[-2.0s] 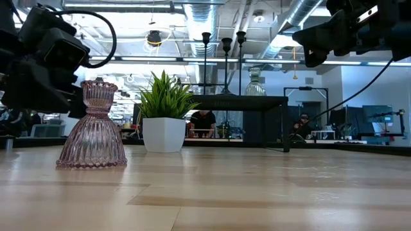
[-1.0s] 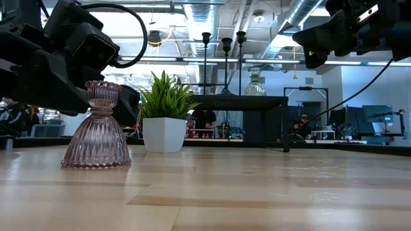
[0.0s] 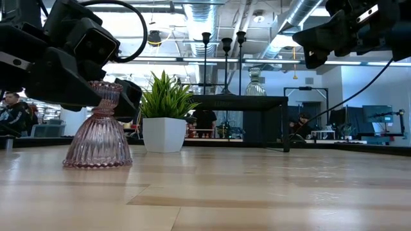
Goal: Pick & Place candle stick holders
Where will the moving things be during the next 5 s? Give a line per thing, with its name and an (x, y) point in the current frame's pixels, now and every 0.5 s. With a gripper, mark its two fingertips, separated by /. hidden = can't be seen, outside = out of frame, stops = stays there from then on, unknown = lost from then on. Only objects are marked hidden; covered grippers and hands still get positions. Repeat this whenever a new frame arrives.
pink ribbed glass candlestick holder: (100, 126) (105, 125) (104, 124) (105, 123) (111, 123) (122, 98) (126, 57) (135, 29) (174, 42) (185, 56) (189, 69)
robot's left gripper: (129, 108)/(94, 98) (126, 106)/(99, 98) (125, 106)/(100, 97) (129, 107)/(106, 97) (133, 109)/(112, 98) (156, 95)/(140, 83) (159, 51)/(149, 36) (159, 1)/outside (193, 23)/(192, 15) (198, 55)/(201, 50) (198, 72)/(203, 69)

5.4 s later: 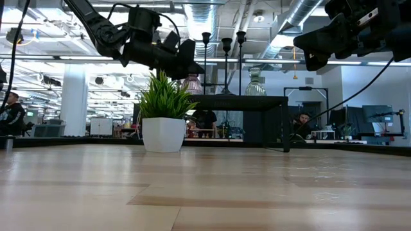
robot's left gripper: (198, 74)/(203, 72) (199, 80)/(205, 78) (201, 80)/(206, 77) (201, 82)/(206, 79) (200, 82)/(206, 79) (201, 81)/(206, 78) (200, 81)/(207, 77) (198, 82)/(209, 75) (198, 83)/(210, 74) (199, 82)/(211, 73) (202, 78)/(212, 70)

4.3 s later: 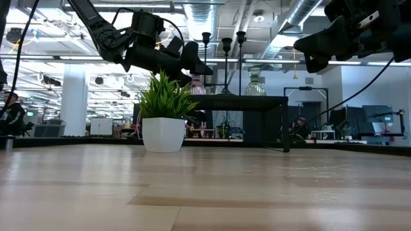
robot's left gripper: (199, 82)/(211, 74) (203, 81)/(213, 71) (191, 69)/(200, 59) (169, 51)/(176, 38) (170, 50)/(177, 37) (172, 47)/(178, 34) (175, 41)/(176, 37) (184, 46)/(185, 46) (195, 61)/(195, 61) (209, 63)/(209, 63) (206, 66)/(206, 66)

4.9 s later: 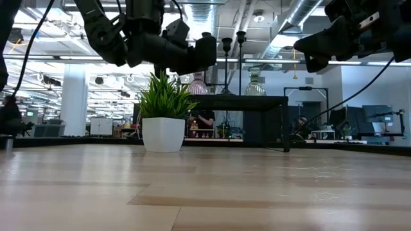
robot's left gripper: (206, 67)/(207, 67) (205, 64)/(206, 64) (204, 65)/(204, 65) (220, 28)/(220, 28) (179, 11)/(179, 11) (144, 28)/(144, 28) (124, 37)/(124, 37) (115, 56)/(115, 56) (116, 60)/(116, 60) (116, 60)/(115, 60) (114, 68)/(114, 68)
robot's right gripper: (296, 46)/(296, 46) (296, 46)/(296, 46) (296, 46)/(296, 46) (296, 46)/(296, 46) (293, 29)/(293, 29) (316, 10)/(316, 10) (341, 2)/(341, 2) (346, 4)/(346, 4) (333, 20)/(333, 20) (330, 41)/(330, 41) (331, 50)/(331, 50)

